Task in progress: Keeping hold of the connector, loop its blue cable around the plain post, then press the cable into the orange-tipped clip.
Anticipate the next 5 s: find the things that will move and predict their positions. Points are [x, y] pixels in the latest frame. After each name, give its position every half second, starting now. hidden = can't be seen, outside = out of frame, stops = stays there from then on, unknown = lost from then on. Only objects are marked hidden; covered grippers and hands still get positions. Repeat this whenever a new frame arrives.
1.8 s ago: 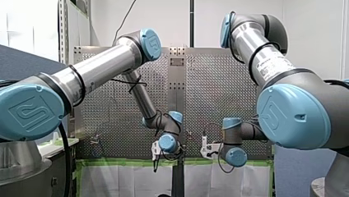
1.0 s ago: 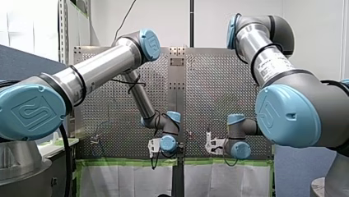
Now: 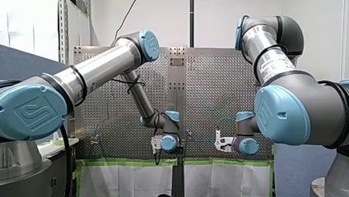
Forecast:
robot's left gripper: [176, 139] [179, 135] [180, 129] [179, 125] [179, 125] [179, 128] [176, 135] [179, 132] [180, 134] [184, 135] [185, 135]
robot's right gripper: [228, 142] [229, 140] [227, 135] [226, 129] stops

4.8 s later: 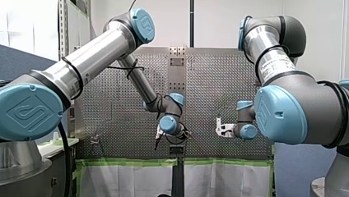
blue cable with connector: [163, 137] [163, 138] [162, 139] [162, 141] [161, 143] stops
robot's left gripper: [185, 135] [186, 135] [179, 138] [179, 134] [182, 134] [181, 134] [181, 133] [180, 134] [178, 136] stops
robot's right gripper: [226, 129] [225, 129] [224, 135] [224, 140] [224, 149] [221, 153] [220, 160] [223, 150] [221, 148] [215, 146] [211, 144]

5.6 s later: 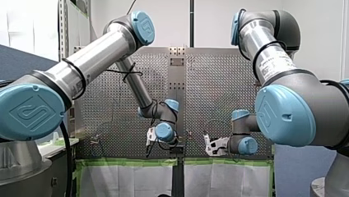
robot's left gripper: [174, 139] [172, 139] [172, 145] [173, 142] [173, 140] [175, 140] [178, 139] [178, 139] [178, 141] [179, 130] [182, 120]
robot's right gripper: [210, 144] [210, 144] [210, 144] [210, 144] [210, 144] [213, 141] stops

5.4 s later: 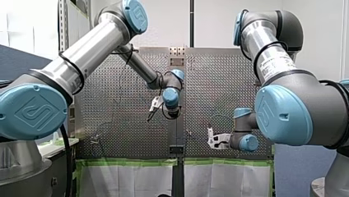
robot's left gripper: [175, 114] [183, 107] [179, 109] [175, 114] [176, 119] [171, 116] [172, 125] [173, 124] [174, 138] [174, 145] [169, 162]

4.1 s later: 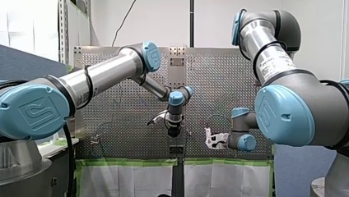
robot's left gripper: [174, 138] [173, 149] [168, 163] [168, 163] [168, 169] [170, 171] [174, 169] [176, 152] [177, 145] [179, 140] [175, 141]
robot's right gripper: [210, 138] [210, 138] [210, 138] [210, 138] [209, 138] [209, 138] [209, 138] [211, 138] [216, 138] [220, 137] [220, 137]

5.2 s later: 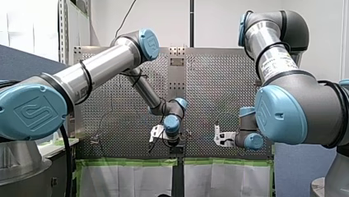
robot's left gripper: [174, 143] [175, 140] [177, 137] [178, 135] [178, 134] [179, 131] [180, 133] [179, 133] [178, 130] [177, 134] [177, 132]
robot's right gripper: [220, 137] [222, 135] [223, 135] [224, 135] [224, 138] [225, 137] [227, 137] [227, 135] [229, 133] [229, 131] [230, 129]

